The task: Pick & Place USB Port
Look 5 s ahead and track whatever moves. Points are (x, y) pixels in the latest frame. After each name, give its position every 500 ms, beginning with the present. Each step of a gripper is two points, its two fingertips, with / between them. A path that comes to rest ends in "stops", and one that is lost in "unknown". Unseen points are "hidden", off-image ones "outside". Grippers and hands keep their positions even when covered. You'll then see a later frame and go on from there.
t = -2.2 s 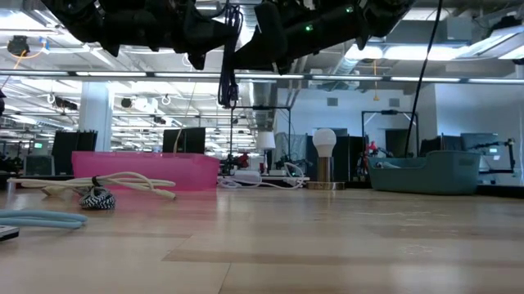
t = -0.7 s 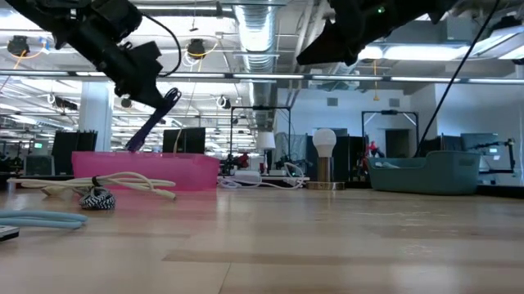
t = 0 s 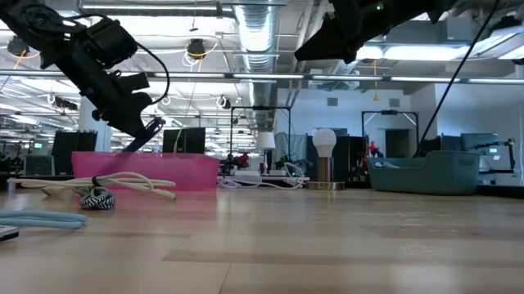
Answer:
cream white cable bundle: (95, 184) (95, 184) (95, 184) (95, 184) (95, 184) (95, 184) (92, 183) (85, 183) (86, 178) (122, 157) (159, 136)
robot's left gripper: (151, 148)/(152, 148) (153, 152)/(157, 153) (157, 153)/(163, 154) (187, 129)/(185, 124) (189, 95)/(184, 91) (163, 131)/(157, 127) (135, 179)/(128, 175) (137, 202)/(131, 201) (136, 205)/(131, 206) (133, 206)/(133, 206) (174, 171)/(173, 171)
robot's right gripper: (295, 55)/(296, 56) (295, 55)/(296, 56) (295, 55)/(296, 57) (297, 59)/(298, 60) (301, 67)/(301, 68) (298, 63)/(299, 64) (298, 62)/(299, 63) (298, 62)/(299, 63) (298, 62)/(299, 63) (298, 62)/(299, 63) (325, 43)/(325, 44)

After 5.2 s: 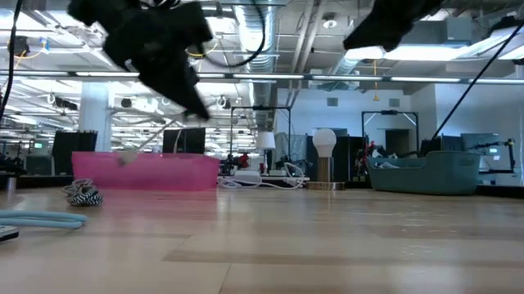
cream white cable bundle: (174, 127) (217, 117) (224, 93) (230, 76) (233, 68) stops
robot's left gripper: (212, 132)/(212, 132) (243, 115)/(243, 115) (243, 84)/(243, 84) (247, 59)/(247, 59) (248, 56)/(248, 56) stops
robot's right gripper: (344, 43)/(344, 45) (376, 66)/(376, 66) (375, 57)/(375, 57) (367, 59)/(367, 59) (343, 66)/(343, 69) (286, 71)/(290, 77) (249, 64)/(258, 75) (243, 56)/(251, 69) (243, 56)/(251, 69) (243, 54)/(251, 71) (238, 52)/(247, 67)

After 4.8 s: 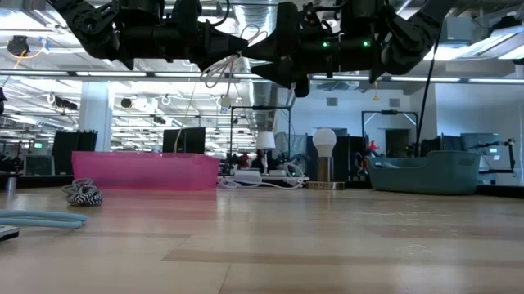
cream white cable bundle: (234, 65) (234, 65) (232, 67) (230, 72) (239, 78) (291, 90) (362, 103) (406, 136) (404, 158) hidden hidden
robot's left gripper: (248, 52)/(249, 52) (249, 52)/(249, 52) (249, 56)/(249, 56) (249, 58)/(249, 57) (248, 59)/(248, 56) (224, 65)/(224, 61) (213, 89)/(212, 86) stops
robot's right gripper: (243, 55)/(251, 70) (215, 77)/(226, 90) (213, 76)/(221, 84) (218, 83)/(219, 83) (221, 89)/(221, 89) (279, 100)/(279, 100) (358, 111)/(358, 111) (404, 138)/(404, 138) (421, 167)/(421, 167) (413, 166)/(417, 163) (353, 120)/(357, 120)

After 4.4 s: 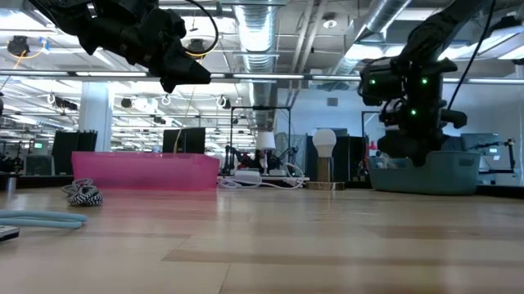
black and white braided cable: (83, 194) (83, 194) (83, 194) (83, 194) (83, 194) (83, 194) (83, 194) (83, 194) (80, 193) (80, 189) (108, 152)
robot's left gripper: (212, 90)/(212, 87) (212, 90)/(212, 87) (204, 74)/(201, 71) (156, 64)/(149, 58) (154, 46)/(146, 40) (144, 111)/(133, 107) (118, 144)/(95, 138) (115, 173)/(93, 171) (98, 207)/(75, 208) (91, 215)/(81, 216) (111, 169)/(110, 169)
robot's right gripper: (417, 170)/(421, 168) (371, 136)/(375, 135) (334, 62)/(335, 62) (324, 52)/(325, 53) (320, 42)/(321, 42) (321, 48)/(321, 48) (322, 55)/(323, 55) (324, 63)/(325, 63) stops

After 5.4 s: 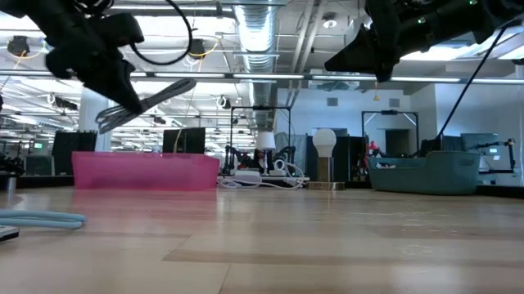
black and white braided cable: (145, 105) (148, 109) (151, 113) (152, 154) hidden hidden hidden hidden hidden hidden hidden
robot's left gripper: (147, 124)/(146, 124) (156, 105)/(156, 106) (150, 125)/(150, 125) (153, 164)/(153, 164) (149, 181)/(151, 182) (156, 162)/(158, 163) (177, 116)/(178, 113) (188, 72)/(186, 67) (184, 42)/(178, 34) (182, 48)/(174, 41) (131, 58)/(117, 51)
robot's right gripper: (325, 66)/(326, 67) (326, 67)/(326, 67) (326, 68)/(326, 68) (328, 74)/(328, 74) (328, 75)/(329, 75) (328, 75)/(329, 75) (330, 78)/(330, 79) (330, 78)/(330, 78) (330, 77)/(330, 78) (331, 72)/(331, 72) (338, 62)/(338, 62)

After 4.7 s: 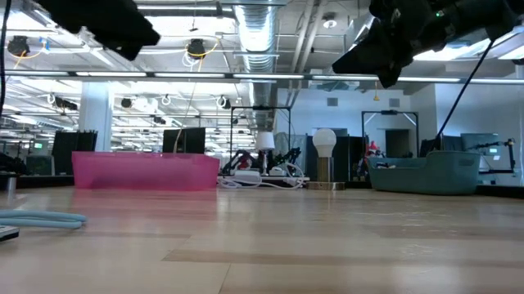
light blue USB cable: (37, 222) (37, 222) (37, 222) (37, 222) (37, 222) (38, 222) (38, 217) (60, 180) (117, 90) (165, 40) (191, 51)
robot's left gripper: (164, 58)/(155, 51) (102, 70)/(86, 61) (92, 42)/(86, 37) (25, 151)/(19, 148) (43, 172)/(11, 160) outside outside (18, 252)/(16, 253) (166, 49)/(166, 49) (179, 42)/(179, 42) (202, 48)/(202, 48)
robot's right gripper: (334, 68)/(334, 68) (340, 59)/(340, 60) (339, 61)/(339, 62) (339, 61)/(339, 62) (339, 61)/(339, 62) (339, 61)/(339, 62) (339, 61)/(339, 61) (339, 60)/(339, 61) (339, 60)/(339, 61) (339, 60)/(339, 61) (333, 48)/(333, 49)

